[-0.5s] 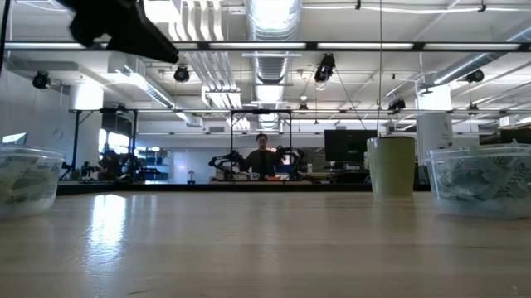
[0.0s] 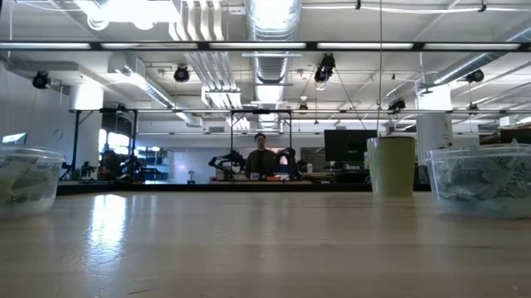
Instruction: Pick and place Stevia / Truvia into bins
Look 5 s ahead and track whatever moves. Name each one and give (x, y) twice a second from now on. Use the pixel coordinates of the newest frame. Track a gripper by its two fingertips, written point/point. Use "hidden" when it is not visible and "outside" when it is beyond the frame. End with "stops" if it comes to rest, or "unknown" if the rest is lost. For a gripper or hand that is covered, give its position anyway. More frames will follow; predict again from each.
robot's left gripper: outside outside (182, 4)/outside (157, 36)/(154, 31) (142, 43)/(139, 37) (134, 44)/(130, 39) (134, 47)/(130, 43) (134, 58)/(129, 54) (132, 62)/(123, 58) (133, 68)/(124, 64) (133, 68)/(124, 64)
robot's right gripper: outside outside outside (394, 10)/(391, 13) (400, 24)/(398, 26) (419, 22)/(416, 25) (425, 33)/(422, 36) (424, 55)/(419, 58) (426, 52)/(421, 55) (425, 64)/(421, 67) (426, 71)/(421, 74)

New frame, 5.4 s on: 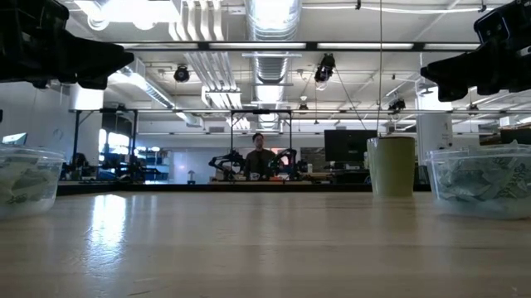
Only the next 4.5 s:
robot's left gripper: (133, 68)/(124, 64) (134, 62)/(126, 57) (135, 79)/(127, 75) (131, 76)/(119, 75) (127, 85)/(115, 84) (127, 90)/(115, 89) stops

